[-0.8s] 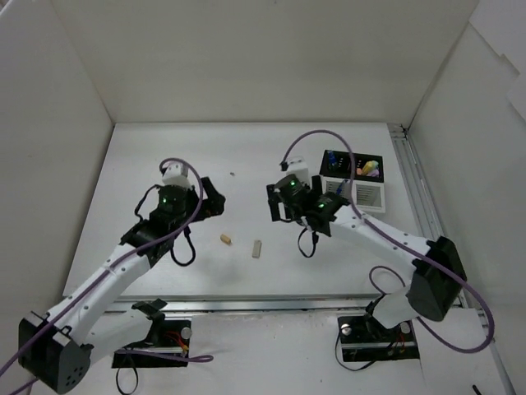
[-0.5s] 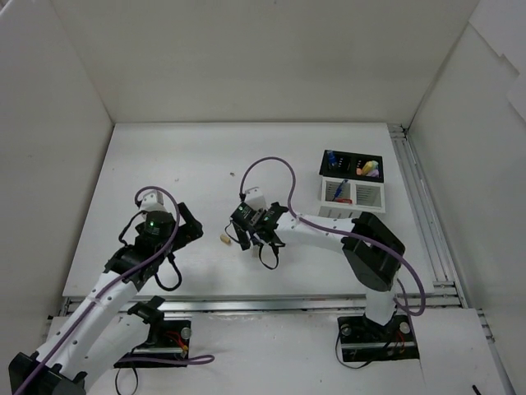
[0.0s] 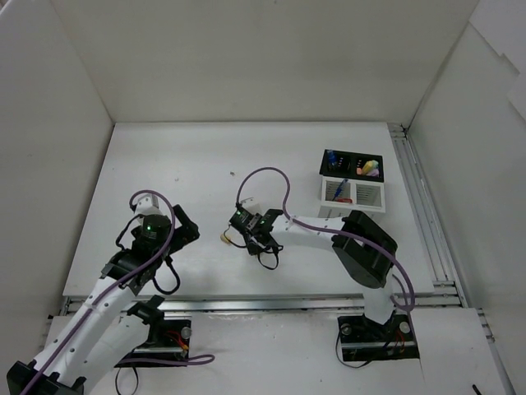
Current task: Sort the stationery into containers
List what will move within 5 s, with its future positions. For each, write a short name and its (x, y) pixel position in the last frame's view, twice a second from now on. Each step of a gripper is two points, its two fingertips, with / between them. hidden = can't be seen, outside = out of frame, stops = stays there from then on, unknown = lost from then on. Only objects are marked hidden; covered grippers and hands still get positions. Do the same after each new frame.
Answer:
small yellow eraser: (225, 239) (225, 239) (225, 239) (225, 239) (225, 239) (226, 239) (234, 235) (259, 223) (268, 227) (272, 230) (274, 229)
robot's left gripper: (170, 239)/(195, 226) (180, 241)/(205, 229) (198, 234)/(222, 225) (204, 235)/(229, 226) (213, 237)/(235, 229) (223, 240)/(235, 236) (233, 236)/(234, 236) (266, 221)/(267, 222) (275, 230)/(275, 231) (275, 233)/(275, 234) (276, 234)/(276, 235)
robot's right gripper: (255, 251)/(256, 250) (314, 189)/(317, 189) (375, 186)/(378, 188) (360, 181)/(387, 194) (369, 180)/(397, 195) (369, 182)/(396, 196) (363, 182)/(391, 194) (289, 214)/(303, 199) (272, 230)/(279, 215) (273, 232)/(274, 228) (274, 233)/(274, 232)

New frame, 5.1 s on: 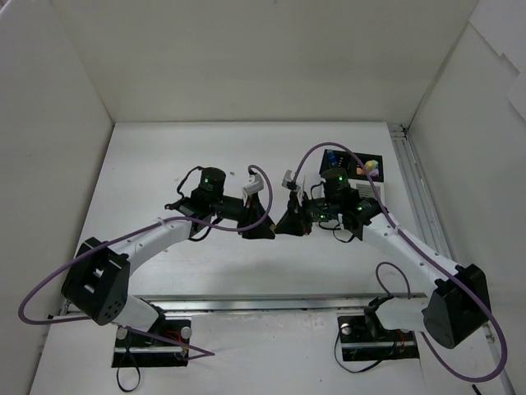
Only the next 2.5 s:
small yellow eraser: (275, 229) (308, 197) hidden hidden hidden hidden
robot's left gripper: (277, 229)/(277, 236) (261, 210)/(269, 230) (202, 201)/(230, 203) (182, 200)/(212, 198) (149, 207)/(181, 198) (132, 216)/(164, 202)
robot's right gripper: (275, 230)/(275, 229) (311, 198)/(311, 197) (376, 196)/(377, 197) (363, 192)/(387, 199) (387, 184)/(416, 201) (400, 197)/(430, 217)

